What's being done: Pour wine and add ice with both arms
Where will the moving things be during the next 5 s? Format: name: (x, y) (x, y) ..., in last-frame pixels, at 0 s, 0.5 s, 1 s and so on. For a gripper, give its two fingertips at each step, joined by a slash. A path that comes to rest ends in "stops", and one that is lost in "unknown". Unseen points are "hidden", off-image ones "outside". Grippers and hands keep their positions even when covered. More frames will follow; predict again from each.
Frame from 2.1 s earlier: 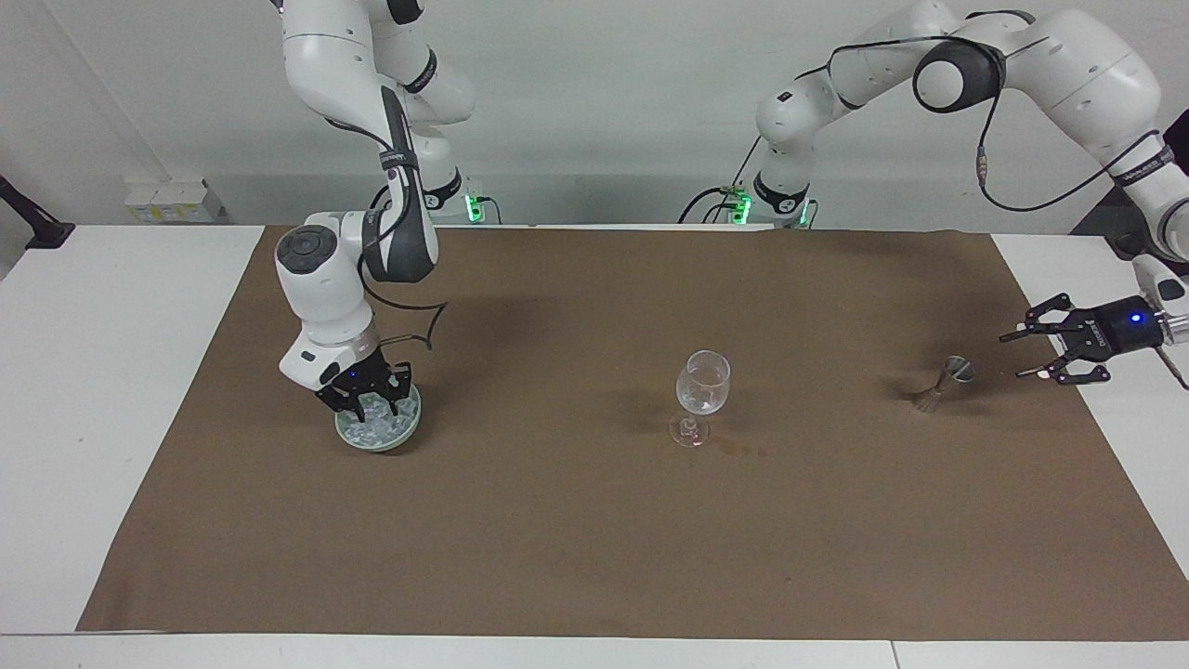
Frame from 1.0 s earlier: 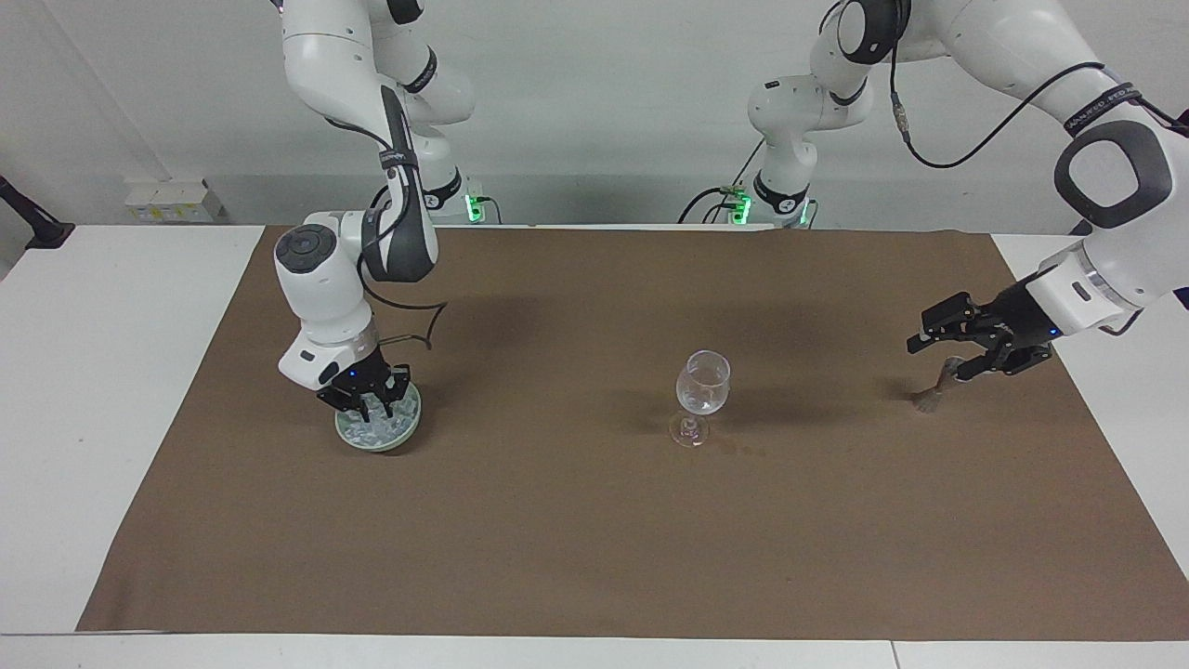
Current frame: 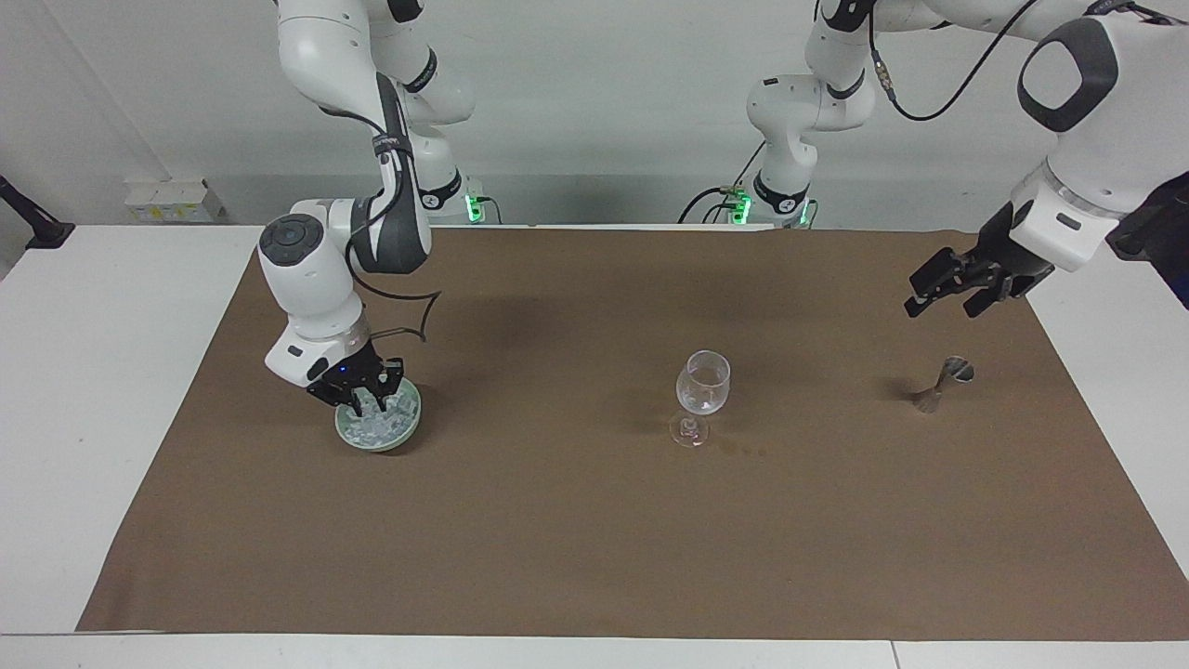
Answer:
clear ice cube: (370, 407) (392, 346) (503, 322) (554, 310) (625, 318) (678, 334) (696, 340) (703, 351) (708, 357) stops
robot's left gripper: (937, 252)/(995, 247) (933, 239)/(993, 232) (932, 243)/(1002, 240) (918, 251)/(989, 251) (934, 260)/(1003, 258) (935, 264)/(1004, 261) (944, 271)/(1011, 267) stops
robot's right gripper: (345, 386)/(366, 384) (384, 348)/(406, 349) (482, 327)/(503, 329) (555, 312)/(576, 315) (619, 320)/(640, 322) (670, 340)/(691, 341) (685, 344)/(707, 345) (694, 357)/(715, 358) (701, 366)/(723, 366) stops

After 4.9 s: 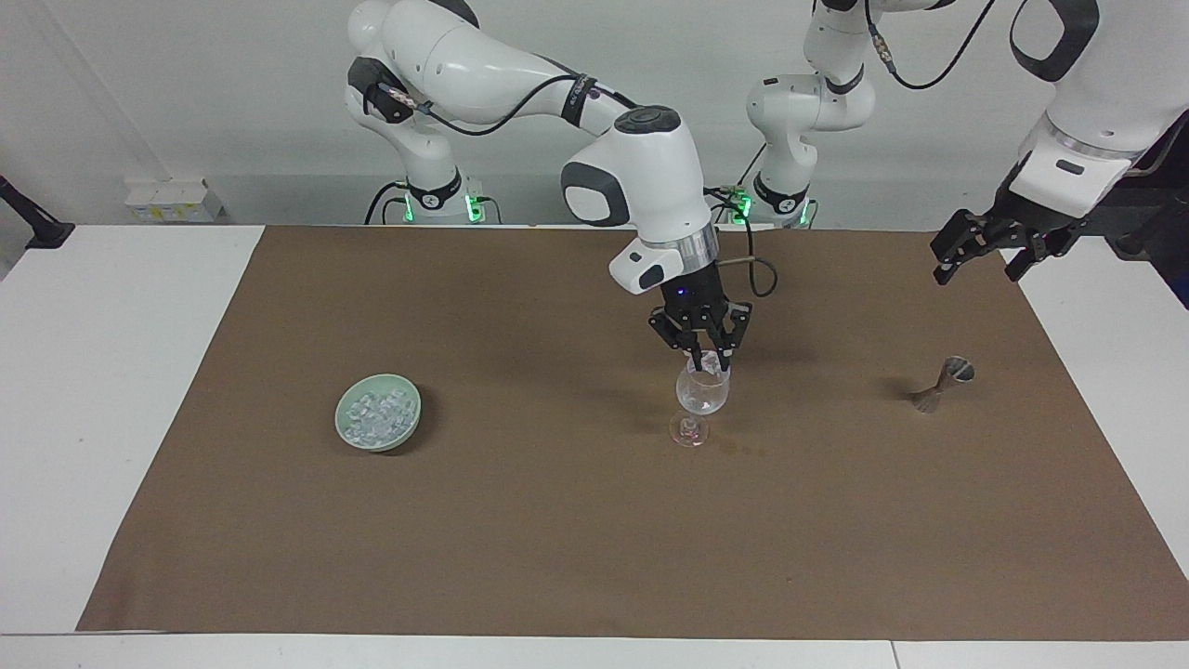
clear ice cube: (710, 362) (710, 362) (704, 394) stops
robot's left gripper: (942, 279)/(1009, 276) (942, 279)/(1009, 276) (941, 279)/(1008, 276) (941, 279)/(1008, 276) (941, 279)/(1007, 276) (938, 279)/(1004, 276) (938, 279)/(1005, 276) (935, 277)/(1002, 274) (924, 272)/(992, 271) (918, 272)/(986, 271) (913, 269)/(981, 268)
robot's right gripper: (701, 368)/(722, 368) (700, 368)/(723, 369) (697, 370)/(726, 370) (688, 359)/(747, 358) (648, 359)/(714, 359) (551, 386)/(619, 394) (445, 382)/(514, 397) (370, 346)/(440, 358) (316, 289)/(386, 298) (290, 271)/(358, 279) (254, 258)/(317, 268)

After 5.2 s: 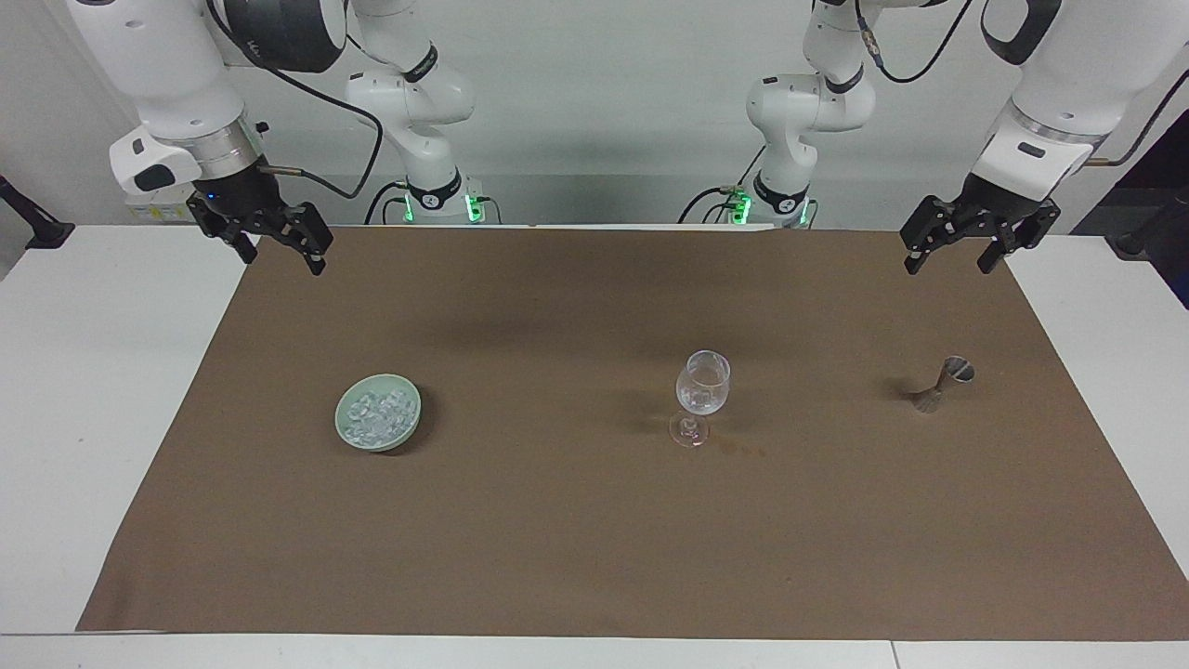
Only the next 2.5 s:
robot's right gripper: (255, 253)/(319, 263) (266, 241)/(328, 248) (267, 229)/(330, 236) (267, 229)/(330, 236) (260, 230)/(323, 238) (257, 230)/(320, 238)

